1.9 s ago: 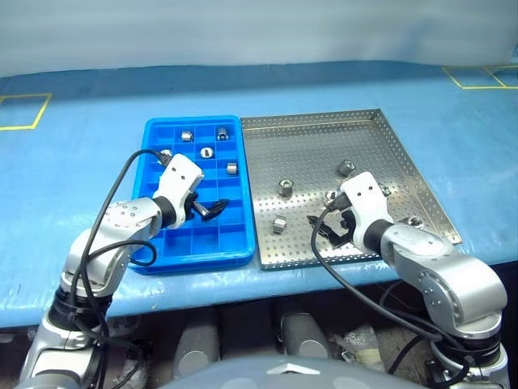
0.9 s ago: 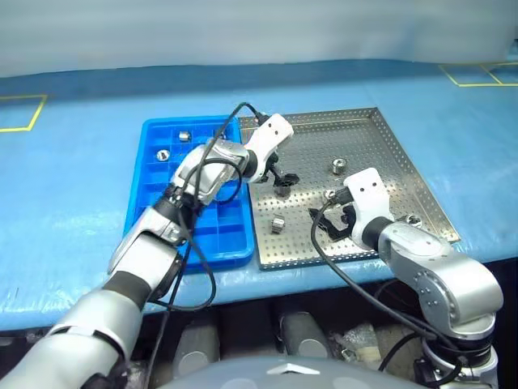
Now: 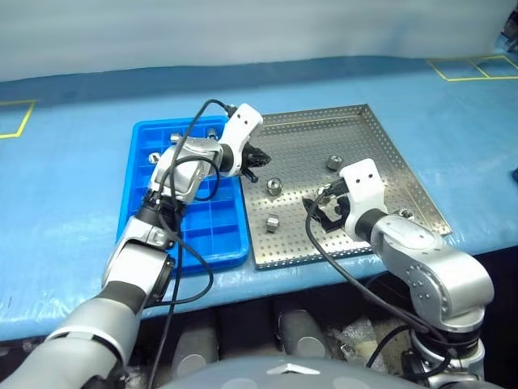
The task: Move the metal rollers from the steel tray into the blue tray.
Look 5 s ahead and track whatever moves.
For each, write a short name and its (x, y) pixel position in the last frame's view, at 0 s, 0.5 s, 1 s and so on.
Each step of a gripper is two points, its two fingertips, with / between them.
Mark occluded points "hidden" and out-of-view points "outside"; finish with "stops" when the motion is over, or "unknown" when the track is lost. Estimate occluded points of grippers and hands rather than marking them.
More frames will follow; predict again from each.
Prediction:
metal roller: (274, 186) (279, 187) (277, 188) (277, 179) (208, 143) (173, 176) hidden hidden hidden hidden (172, 191)
metal roller: (273, 223) (277, 224) (275, 223) (274, 223) (279, 224) (285, 226) (287, 226) (276, 224) (268, 222) (257, 200) (187, 195)
metal roller: (334, 163) (341, 164) (337, 163) (336, 163) hidden (356, 171) hidden (336, 164) (332, 162) (331, 162) (357, 172)
metal roller: (323, 194) (328, 197) (325, 196) (324, 195) hidden (342, 201) hidden (324, 194) (321, 194) (319, 194) (342, 202)
metal roller: hidden (374, 189) (369, 186) (367, 186) (374, 190) (383, 194) (385, 195) hidden hidden hidden (392, 199)
metal roller: (404, 217) (410, 221) (406, 218) (405, 217) (413, 223) (420, 230) (422, 231) (408, 220) (401, 216) (399, 215) (423, 232)
left gripper: (256, 149)/(270, 160) (276, 169)/(297, 185) (274, 181)/(292, 192) (275, 171)/(291, 178) (201, 138)/(219, 140) (165, 173)/(184, 175) (199, 150)/(228, 158) (253, 193)/(270, 216) (265, 209)/(273, 231) (260, 191)/(267, 207) (181, 188)/(199, 194)
right gripper: (303, 199)/(329, 186) (293, 199)/(319, 184) (294, 196)/(321, 182) (295, 194)/(321, 180) (275, 186)/(309, 167) (243, 201)/(269, 174) (272, 196)/(303, 172) (302, 196)/(338, 179) (306, 192)/(344, 177) (298, 188)/(335, 171) (245, 196)/(273, 170)

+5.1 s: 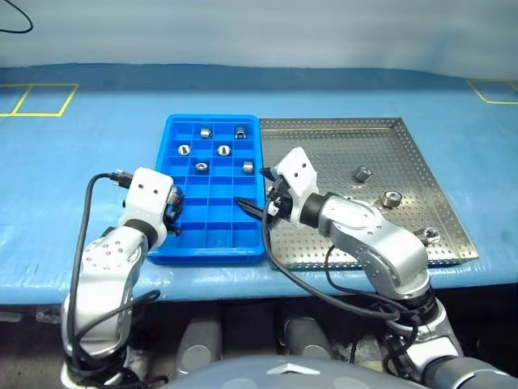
metal roller: (172, 191) (175, 190) (169, 192) (160, 196) (157, 198) (161, 196) (168, 193) (174, 190) (151, 200) stops
metal roller: (171, 199) (168, 229) (164, 229) (157, 238) (155, 241) (158, 239) (163, 236) (169, 233) (147, 241) stops
metal roller: (363, 174) (366, 175) hidden (345, 169) (341, 165) (281, 174) (205, 203) (195, 211) hidden hidden hidden
metal roller: (347, 204) (350, 205) (344, 204) (335, 199) (333, 198) (337, 200) (344, 204) (351, 206) (332, 197) (328, 199) (311, 190)
metal roller: (392, 199) (395, 201) (391, 198) hidden hidden hidden (390, 200) (396, 203) (375, 190) (369, 187) (370, 189)
metal roller: (428, 236) (431, 238) (427, 235) (417, 227) (414, 225) (418, 229) (424, 236) (431, 241) (410, 223) (405, 220) (406, 221)
left gripper: (163, 193)/(182, 196) (163, 224)/(180, 228) (204, 176)/(238, 191) (229, 177)/(264, 197) (221, 180)/(255, 198) (185, 189)/(222, 206) (145, 207)/(185, 224) (152, 191)/(194, 211) (208, 182)/(241, 208) (220, 190)/(251, 215) (203, 193)/(235, 214)
right gripper: (234, 199)/(260, 171) (228, 201)/(249, 171) (307, 163)/(338, 157) (329, 163)/(356, 163) (329, 161)/(351, 163) (271, 175)/(291, 170) (195, 209)/(214, 197) (200, 169)/(229, 152) (318, 183)/(348, 182) (316, 201)/(338, 194) (303, 193)/(321, 186)

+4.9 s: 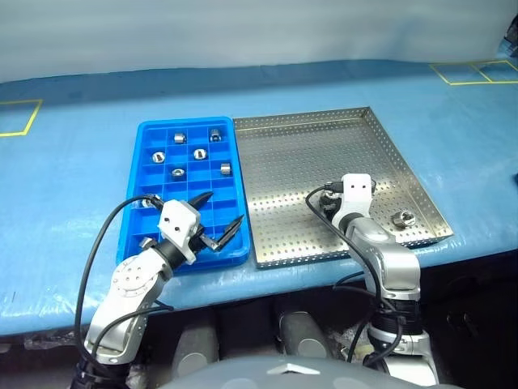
metal roller: (149, 201) (159, 197) (172, 190) (169, 192) (151, 200) (152, 199) (161, 196) (164, 194) (159, 197) hidden hidden
metal roller: (146, 245) hidden (168, 233) hidden (149, 243) (151, 243) hidden hidden hidden hidden hidden
metal roller: hidden (180, 218) (193, 212) (190, 214) hidden hidden (182, 217) (185, 216) (180, 218) (171, 221) (171, 221)
metal roller: (329, 199) (240, 157) (217, 180) (220, 190) (207, 195) (207, 194) (213, 192) (215, 192) (211, 193) (200, 195) (201, 195)
metal roller: (368, 187) (379, 194) (393, 202) (391, 199) hidden hidden (242, 171) (236, 208) (230, 216) (220, 216) (220, 216)
metal roller: (404, 219) (415, 229) (430, 240) (426, 236) (409, 222) (410, 223) (418, 230) (419, 233) (416, 229) hidden hidden
left gripper: (213, 192)/(244, 215) (166, 195)/(202, 211) (151, 204)/(190, 219) (186, 186)/(223, 206) (217, 184)/(250, 205) (211, 185)/(244, 205) (153, 195)/(191, 209) (154, 193)/(191, 208) (171, 182)/(207, 199) (180, 179)/(215, 198) (180, 180)/(215, 199)
right gripper: (321, 200)/(339, 194) (232, 165)/(249, 152) (210, 188)/(227, 174) (308, 155)/(338, 149) (359, 177)/(392, 183) (346, 180)/(368, 183) (233, 176)/(250, 165) (225, 213)/(244, 202) (354, 148)/(395, 159) (391, 190)/(422, 212) (388, 196)/(413, 220)

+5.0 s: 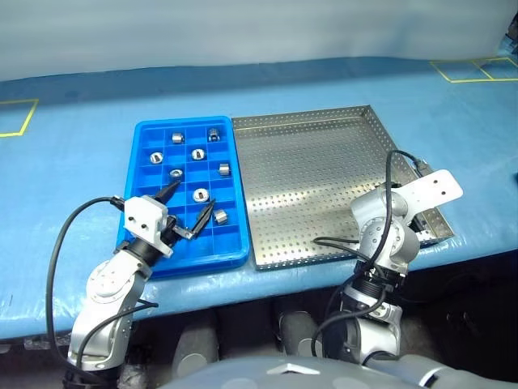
metal roller: hidden hidden (148, 202) (150, 201) (128, 217) (101, 239) (73, 260) (29, 314) (32, 312) (35, 309) (41, 301)
metal roller: (171, 221) (171, 221) (171, 222) (174, 221) (155, 235) (131, 253) (108, 271) (72, 314) (75, 313) (78, 310) (83, 303)
metal roller: (201, 195) (200, 196) (201, 196) (203, 195) (183, 205) (158, 217) (132, 230) (89, 263) (91, 262) (95, 260) (100, 254)
metal roller: (220, 216) (220, 216) (221, 216) (223, 216) (205, 224) (183, 234) (160, 244) (125, 270) (127, 268) (129, 267) (135, 261)
metal roller: hidden hidden (403, 217) (408, 221) (385, 210) (355, 195) (325, 180) hidden (285, 162) (287, 163) (288, 140)
left gripper: (180, 180)/(215, 199) (180, 181)/(215, 200) (178, 184)/(213, 202) (166, 191)/(202, 206) (208, 184)/(239, 198) (265, 174)/(288, 187) (322, 165)/(338, 177) (291, 157)/(312, 173) (285, 148)/(311, 161) (274, 149)/(299, 170) (279, 132)/(298, 141)
right gripper: (388, 196)/(413, 220) (388, 204)/(411, 224) (346, 162)/(381, 178) (270, 167)/(287, 167) (292, 192)/(303, 190) (341, 218)/(351, 219) (389, 245)/(398, 247) (399, 252)/(406, 254) (392, 246)/(399, 247) (393, 249)/(400, 250) (376, 226)/(383, 227)

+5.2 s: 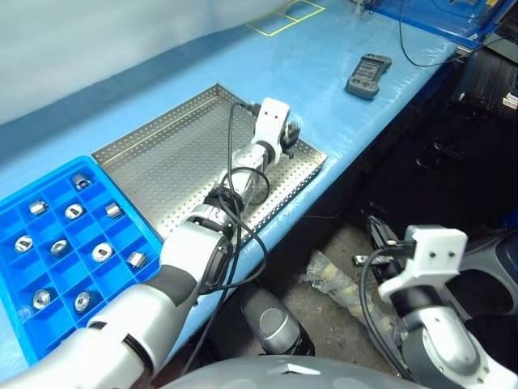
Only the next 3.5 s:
metal roller: (44, 298) (95, 259) (158, 213) (193, 185) hidden hidden (173, 189) (175, 188)
metal roller: hidden (111, 303) (161, 257) (189, 230) (181, 231) (173, 232) stops
metal roller: (85, 301) (129, 269) (182, 230) (211, 207) (204, 208) (196, 210) stops
metal roller: (102, 252) (151, 229) (210, 203) (241, 187) (235, 187) (228, 188) stops
metal roller: (137, 259) hidden hidden hidden hidden (244, 209) stops
metal roller: (289, 130) (255, 145) (216, 183) (200, 207) (211, 220) (222, 233) stops
left gripper: (281, 126)/(298, 129) (249, 139)/(265, 146) (211, 176)/(226, 188) (195, 192)/(210, 208) (202, 173)/(223, 195) (210, 155)/(235, 182) (142, 145)/(179, 152) (105, 169)/(146, 164)
right gripper: (369, 216)/(376, 218) (316, 208)/(322, 208) (268, 210)/(272, 208) (245, 209)/(248, 205) (262, 199)/(266, 195) (280, 189)/(284, 186) (335, 174)/(355, 172) (368, 176)/(405, 175)

